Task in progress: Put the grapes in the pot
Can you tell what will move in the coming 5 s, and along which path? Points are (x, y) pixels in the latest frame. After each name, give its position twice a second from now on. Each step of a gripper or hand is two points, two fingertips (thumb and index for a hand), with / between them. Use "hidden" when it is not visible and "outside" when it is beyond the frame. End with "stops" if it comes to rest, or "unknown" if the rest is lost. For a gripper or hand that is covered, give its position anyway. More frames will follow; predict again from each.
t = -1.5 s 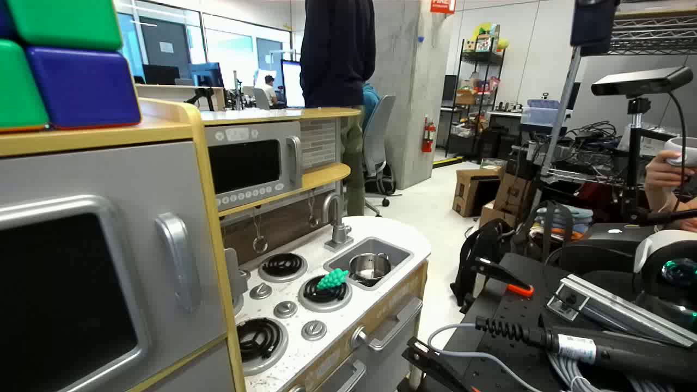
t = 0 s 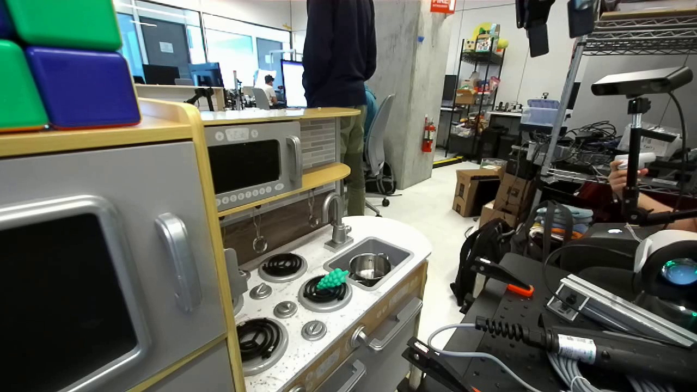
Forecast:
white VR controller: (635, 160) (623, 189) (610, 217) (584, 233) (562, 241) (609, 158) (619, 161) (629, 145) (610, 176) (590, 209) (577, 235)
operator's hand: (624, 162)/(613, 164) (611, 189)/(600, 192) (599, 215)/(586, 219) (573, 229)/(563, 235) (553, 241)/(543, 245) (604, 159)/(590, 157) (615, 155)/(602, 156) (622, 145)/(609, 147) (605, 174)/(590, 178) (582, 208)/(569, 212) (566, 232)/(555, 238)
gripper: (542, 54)/(581, 36) (542, 56)/(581, 37) (473, 72)/(495, 79) (446, 118)/(458, 138) (421, 134)/(427, 155) (404, 140)/(408, 160) (408, 144)/(427, 163) (400, 144)/(428, 161) (388, 145)/(415, 165) (359, 186)/(378, 208) (350, 214)/(363, 233)

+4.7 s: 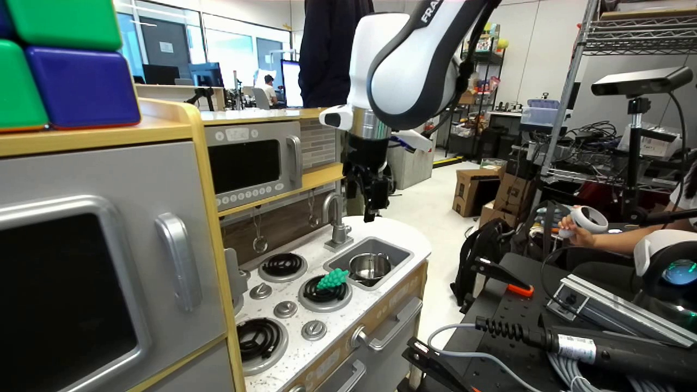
green toy grapes: (333, 279) (333, 279) (333, 279) (333, 279) (333, 279) (333, 279) (333, 280) (338, 280) (362, 269) (367, 274) (371, 277)
white VR controller: (584, 220) (574, 242) (594, 215) (616, 185) (633, 161) (622, 177) (630, 177) (655, 149) (669, 131) (658, 138) (682, 104)
operator's hand: (573, 220)/(561, 224) (563, 238)/(553, 245) (581, 212)/(570, 217) (602, 182)/(590, 187) (618, 160)/(605, 163) (610, 177)/(598, 180) (618, 177)/(605, 180) (644, 155)/(628, 155) (659, 132)/(647, 134) (657, 145)/(644, 145) (681, 102)/(670, 105)
gripper: (352, 198)/(369, 220) (350, 222)/(361, 240) (344, 235)/(354, 252) (331, 233)/(338, 254) (330, 255)/(335, 279) (325, 264)/(329, 288) (325, 275)/(328, 298) (326, 288)/(328, 301) (352, 268)/(352, 271) (379, 248)/(378, 251) (393, 260)/(395, 273)

